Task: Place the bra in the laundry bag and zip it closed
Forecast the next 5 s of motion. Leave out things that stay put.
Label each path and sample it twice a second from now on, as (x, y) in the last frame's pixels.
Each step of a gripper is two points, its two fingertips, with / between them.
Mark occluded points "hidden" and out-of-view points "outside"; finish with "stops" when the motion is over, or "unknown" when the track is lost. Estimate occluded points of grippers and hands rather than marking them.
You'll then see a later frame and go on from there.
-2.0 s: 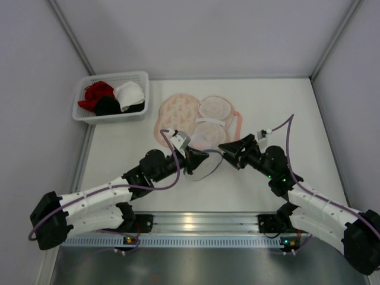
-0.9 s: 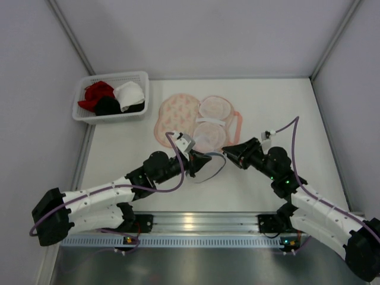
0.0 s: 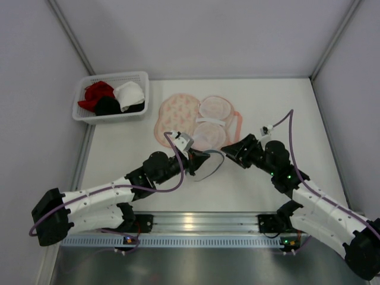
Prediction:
round white mesh bag with blue zipper: (204, 159) (204, 160) (205, 160) (207, 164) (211, 171) (212, 170) (212, 166) (206, 166) stops
robot's left gripper: (209, 155)/(210, 155) (210, 156)/(210, 156) (210, 156)/(211, 156) (206, 153)/(219, 169) (217, 150)/(228, 169) (219, 160)/(219, 160) (213, 159)/(213, 160) (204, 159)/(204, 159) (206, 161)/(206, 161) stops
robot's right gripper: (222, 149)/(226, 154) (220, 149)/(223, 153) (222, 150)/(222, 150) (225, 150)/(225, 150) (225, 151)/(225, 151) (225, 152)/(225, 152) (233, 150)/(233, 150) (235, 153)/(235, 153) (221, 150)/(224, 154) stops

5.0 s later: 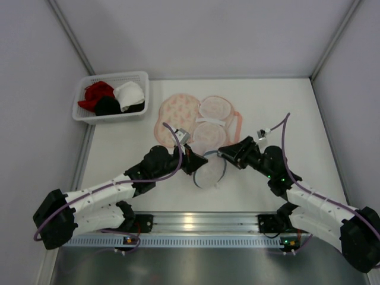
robot's left gripper: (208, 160)/(208, 160) (208, 160)/(208, 160) (208, 160)/(208, 160) (208, 159)/(208, 159) (208, 159)/(208, 160) (203, 149)/(217, 160) (214, 143)/(223, 161) (216, 157)/(216, 157) (205, 154)/(205, 154) (193, 150)/(208, 162) (219, 133)/(226, 152)
robot's right gripper: (220, 149)/(222, 154) (219, 149)/(221, 153) (221, 149)/(221, 151) (220, 152)/(221, 153) (220, 151)/(220, 151) (222, 151)/(222, 151) (222, 151)/(222, 151) (223, 153)/(223, 153) (227, 153)/(227, 153) (230, 158)/(230, 158) (230, 156)/(230, 156)

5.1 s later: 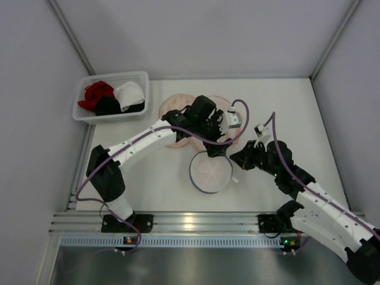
round white mesh bag with blue zipper: (210, 172) (210, 172) (211, 165) (203, 161) (201, 152) (201, 143) (202, 141) (201, 138) (201, 136) (209, 122) (243, 113)
robot's left gripper: (220, 136)/(225, 155) (223, 152)/(224, 169) (227, 163)/(227, 163) (215, 154)/(215, 154) (209, 154)/(210, 154) (204, 125)/(205, 125) (203, 126)/(203, 126) (198, 122)/(198, 122) (199, 121)/(199, 121) (201, 106)/(201, 106) (256, 98)/(256, 97)
robot's right gripper: (230, 156)/(230, 156) (230, 156)/(230, 156) (233, 154)/(233, 154) (236, 153)/(236, 153) (235, 158)/(235, 158) (226, 154)/(239, 153) (218, 148)/(226, 151) (215, 142)/(219, 145) (214, 141)/(215, 142) (225, 124)/(225, 124) (278, 110)/(278, 110)

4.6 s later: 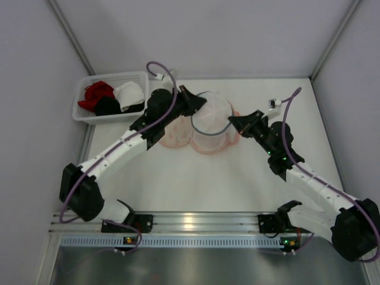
round white mesh bag with blue zipper: (212, 118) (247, 112) (283, 106) (301, 100) (287, 93) (275, 93) (281, 99) stops
robot's left gripper: (206, 100)/(206, 100) (262, 99)/(262, 99) (264, 95)/(274, 94) (222, 98)/(238, 96) (185, 117)/(202, 113) (155, 129)/(173, 122) (145, 143)/(162, 133) (149, 151)/(162, 141) (157, 140)/(162, 136) (157, 132)/(157, 132) (191, 131)/(191, 131)
robot's right gripper: (231, 117)/(231, 117) (282, 112)/(282, 112) (299, 100)/(299, 100) (304, 93)/(304, 93) (300, 70)/(300, 70) (283, 85)/(283, 85) (295, 92)/(297, 93) (304, 77)/(318, 84) (285, 83)/(302, 86) (269, 97)/(286, 101) (271, 116)/(288, 125)

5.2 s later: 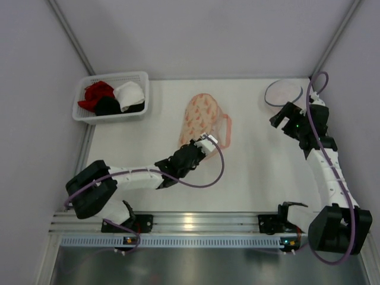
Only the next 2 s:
pink patterned clamshell laundry bag: (204, 126) (204, 130) (204, 131) (213, 114) (212, 112)
robot's left gripper: (202, 144)/(202, 144) (197, 122)/(216, 129) (188, 142)/(196, 142) (204, 128)/(206, 129) (189, 103)/(207, 105)
robot's right gripper: (271, 119)/(288, 129) (264, 123)/(280, 132) (263, 117)/(278, 124) (260, 116)/(274, 123) (258, 106)/(272, 110)

